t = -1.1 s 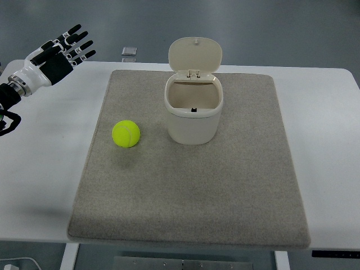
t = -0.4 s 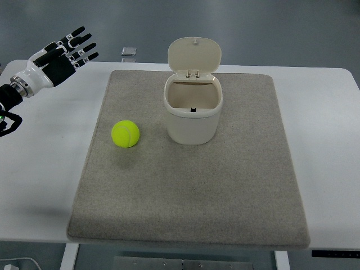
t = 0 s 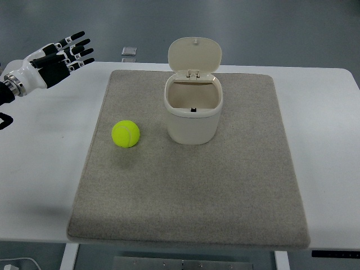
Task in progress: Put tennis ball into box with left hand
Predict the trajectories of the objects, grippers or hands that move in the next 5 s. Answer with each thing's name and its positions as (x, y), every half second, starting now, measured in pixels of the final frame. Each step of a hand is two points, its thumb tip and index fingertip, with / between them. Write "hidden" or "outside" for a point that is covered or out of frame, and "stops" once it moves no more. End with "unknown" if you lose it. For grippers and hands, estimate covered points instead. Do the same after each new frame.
yellow tennis ball: (125, 134) (125, 134) (125, 134) (125, 134) (125, 134) (124, 135) (128, 127) (141, 103) (154, 80) (181, 89) (190, 92)
white and black robot hand: (83, 48)/(84, 33) (79, 62)/(82, 30) (94, 90)/(107, 50) (102, 123)/(125, 88) (109, 150)/(140, 120) (113, 151)/(140, 127) (121, 141)/(146, 122) (134, 119)/(161, 100) (147, 97)/(175, 77) (172, 103)/(200, 88) (178, 104)/(212, 87)

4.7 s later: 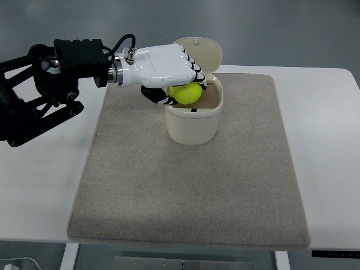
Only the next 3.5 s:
yellow tennis ball: (186, 89) (193, 94) (203, 109) stops
white and black robot hand: (177, 103)/(205, 89) (179, 105)/(216, 85) (159, 111)/(202, 81) (124, 89)/(144, 30) (100, 58)/(102, 18) (91, 57)/(95, 37) (89, 50)/(95, 39) (88, 44)/(96, 34)

